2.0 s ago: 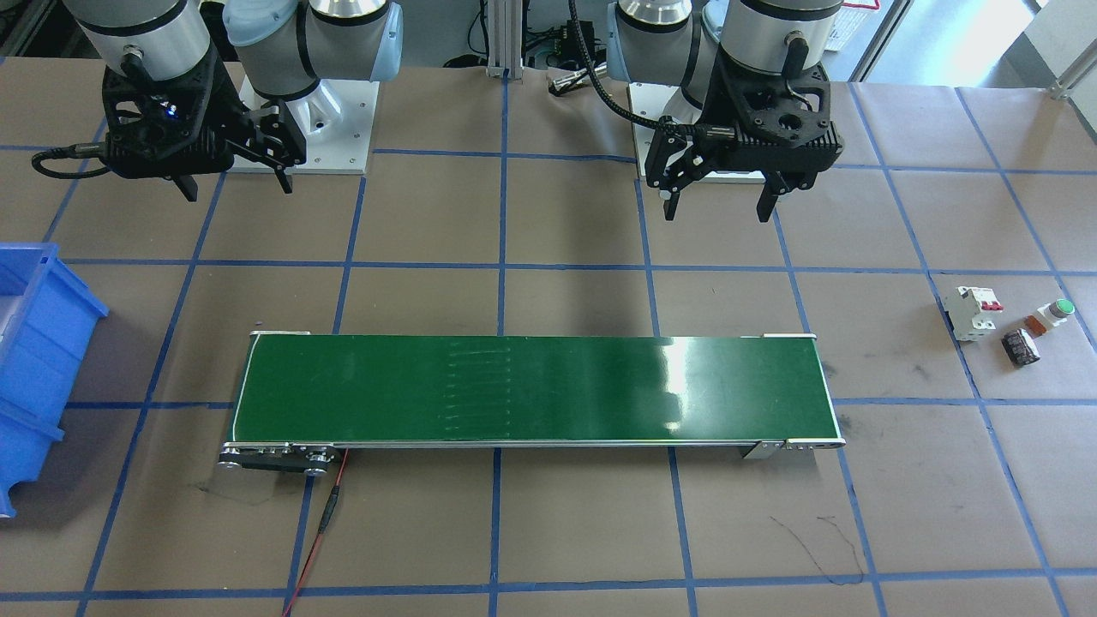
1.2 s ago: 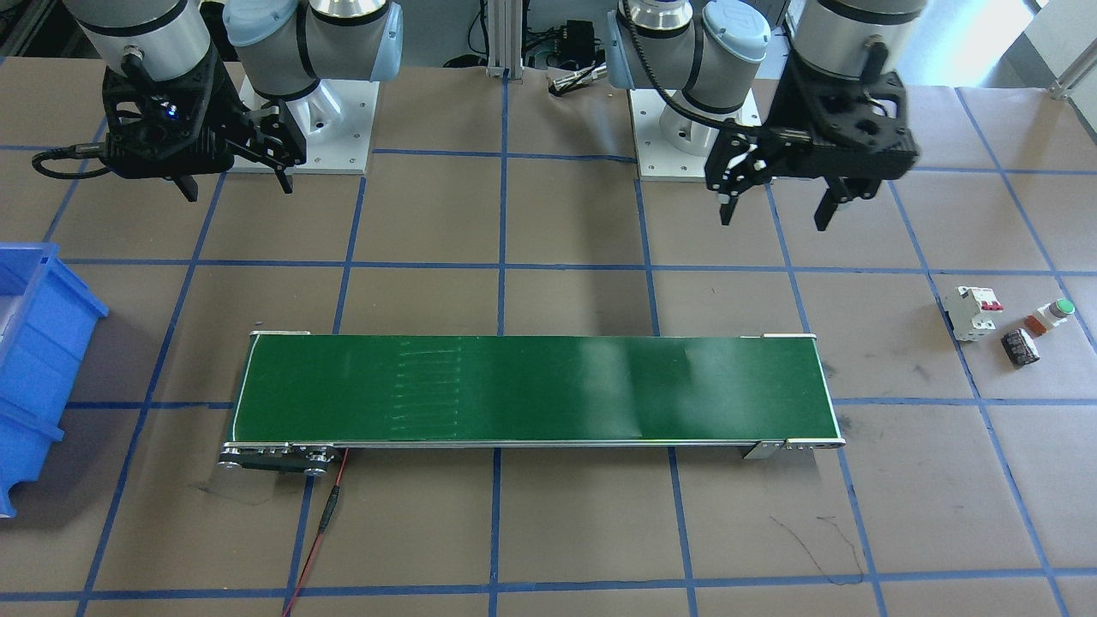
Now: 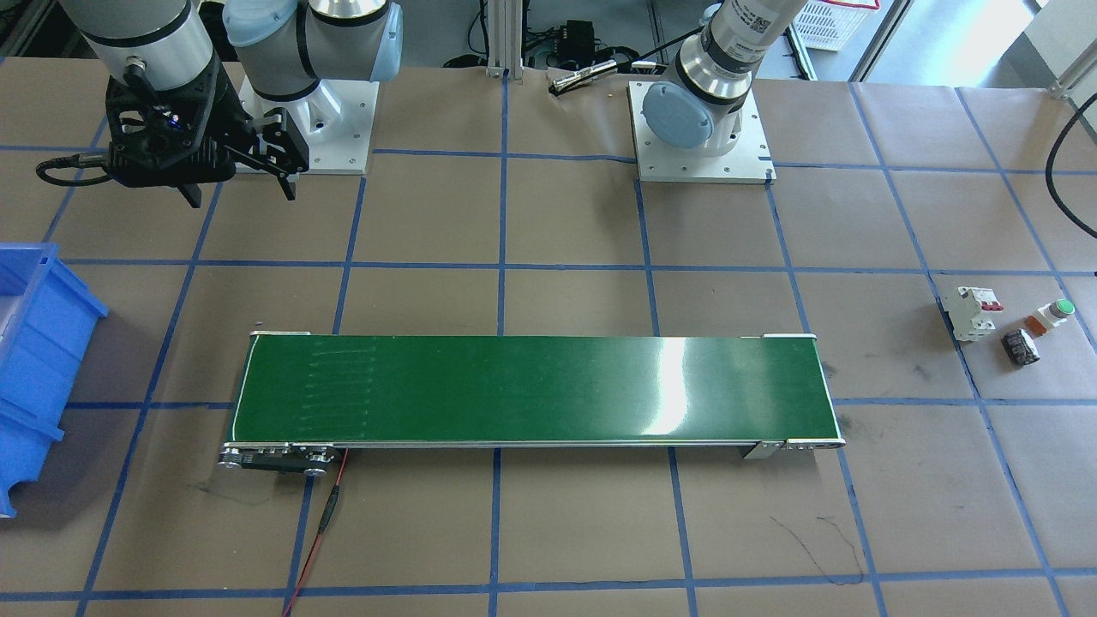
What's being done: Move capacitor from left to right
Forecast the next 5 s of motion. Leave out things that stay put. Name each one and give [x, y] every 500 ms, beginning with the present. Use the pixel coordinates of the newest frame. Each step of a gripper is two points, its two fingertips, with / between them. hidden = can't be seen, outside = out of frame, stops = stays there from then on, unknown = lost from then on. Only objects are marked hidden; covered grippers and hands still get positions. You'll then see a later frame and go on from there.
dark cylindrical capacitor: [1020, 348] [1020, 348] [1020, 348] [1020, 348] [1020, 348] [1017, 349] [1019, 346] [1031, 335] [1019, 344] [1003, 354] [915, 366]
robot's left gripper: outside/[1095, 282] outside/[1065, 340] [1078, 353]/[1029, 356] [1061, 358]/[1014, 361] [1052, 359]/[1006, 362] [1025, 359]/[992, 361] [1006, 351]/[989, 352] [1025, 338]/[1010, 339] [1074, 319]/[1056, 321] [1001, 355]/[976, 358] [876, 382]/[855, 382]
robot's right gripper: [290, 194]/[201, 200] [288, 229]/[200, 233] [284, 242]/[194, 245] [284, 243]/[194, 245] [283, 243]/[192, 245] [281, 244]/[191, 245] [281, 244]/[191, 246] [282, 247]/[193, 244] [306, 243]/[222, 239] [328, 235]/[247, 241] [354, 276]/[278, 285]

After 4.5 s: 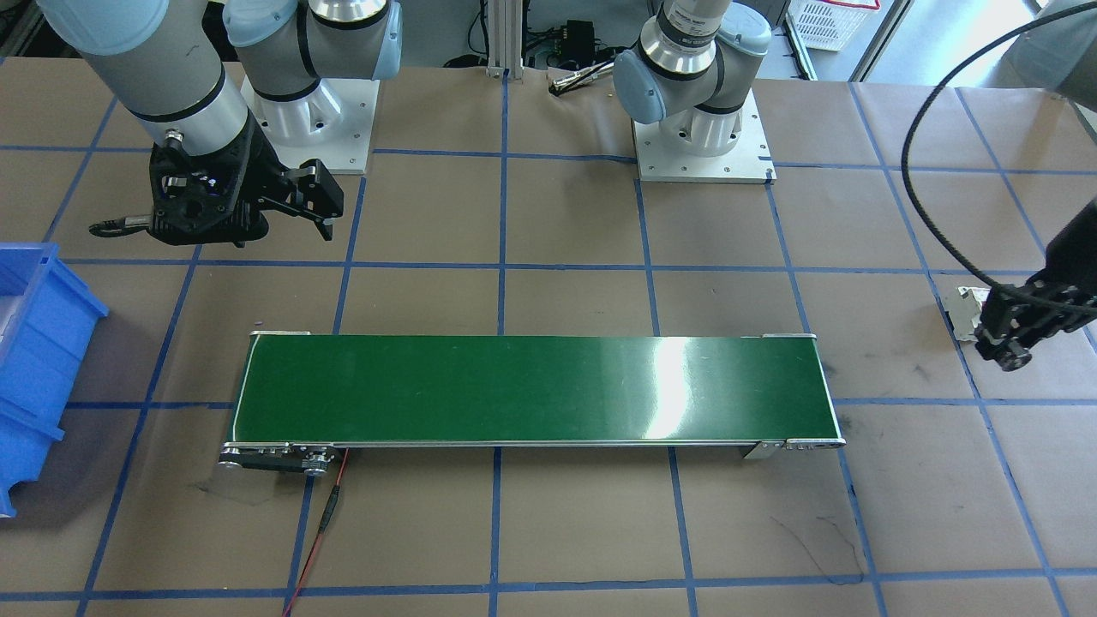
dark cylindrical capacitor: [1008, 353] [920, 365] [832, 378] [798, 383] [781, 387] [760, 387] [722, 386] [691, 384] [655, 384] [619, 384] [585, 384]
robot's left gripper: [1006, 354]/[982, 356] [883, 382]/[861, 382] [815, 383]/[794, 382] [798, 387]/[777, 385] [781, 388]/[760, 386] [796, 386]/[745, 382] [771, 345]/[712, 346] [753, 311]/[684, 316] [736, 275]/[657, 278] [741, 262]/[660, 264] [743, 261]/[662, 263]
robot's right gripper: [326, 235]/[245, 240] [354, 273]/[277, 283] [361, 335]/[288, 344] [365, 373]/[293, 382] [366, 387]/[295, 397] [367, 385]/[296, 397] [371, 378]/[303, 389] [384, 371]/[319, 383] [387, 368]/[322, 379] [387, 357]/[323, 368] [387, 356]/[323, 366]

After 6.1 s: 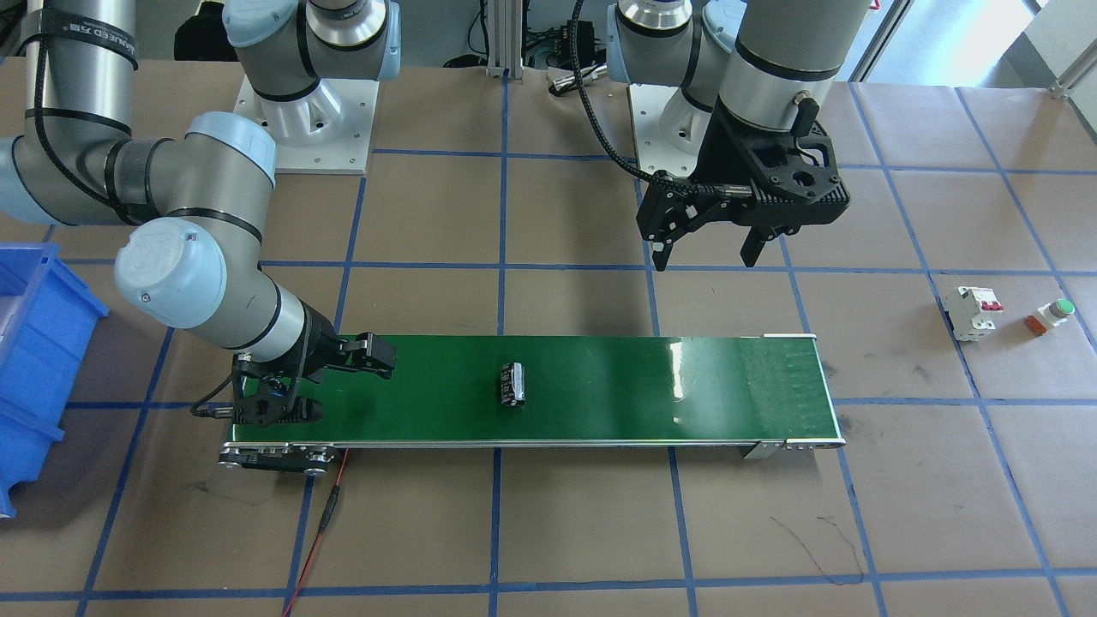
dark cylindrical capacitor: [511, 384] [475, 384] [437, 384] [400, 385] [366, 387] [333, 391] [280, 387] [125, 346] hidden hidden hidden
robot's right gripper: [387, 371]/[322, 374] [387, 375]/[322, 379] [388, 374]/[324, 377] [388, 374]/[324, 377] [389, 374]/[325, 378] [357, 381]/[328, 383] [310, 384]/[285, 386] [147, 334]/[115, 338] outside outside outside

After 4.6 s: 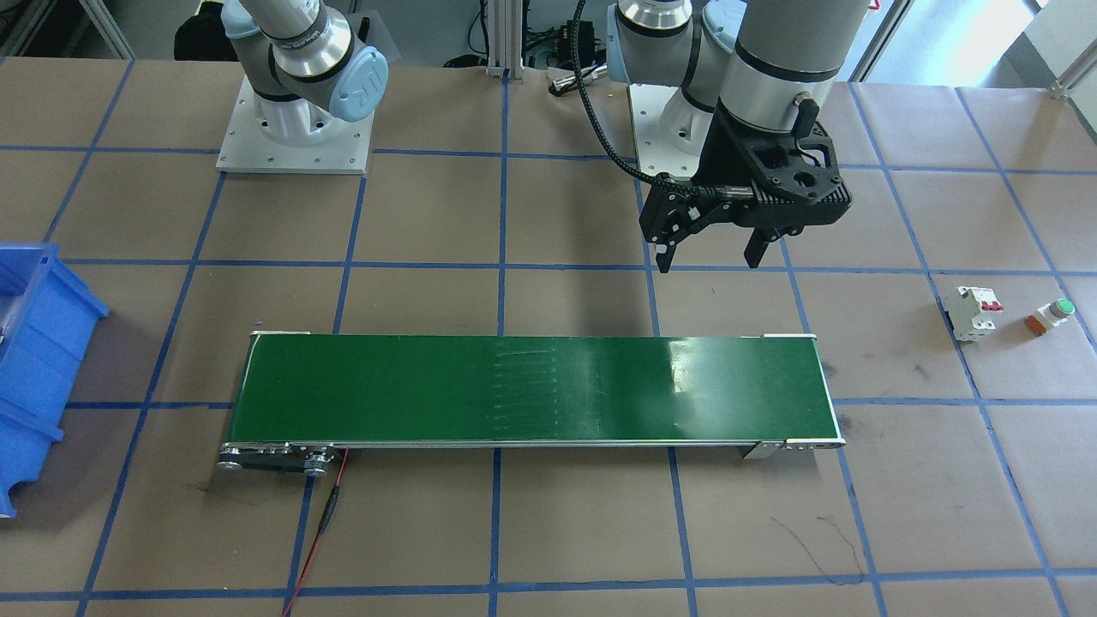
robot's right gripper: outside outside outside outside outside outside outside outside outside [181, 240]/[85, 244] [309, 222]/[220, 225]

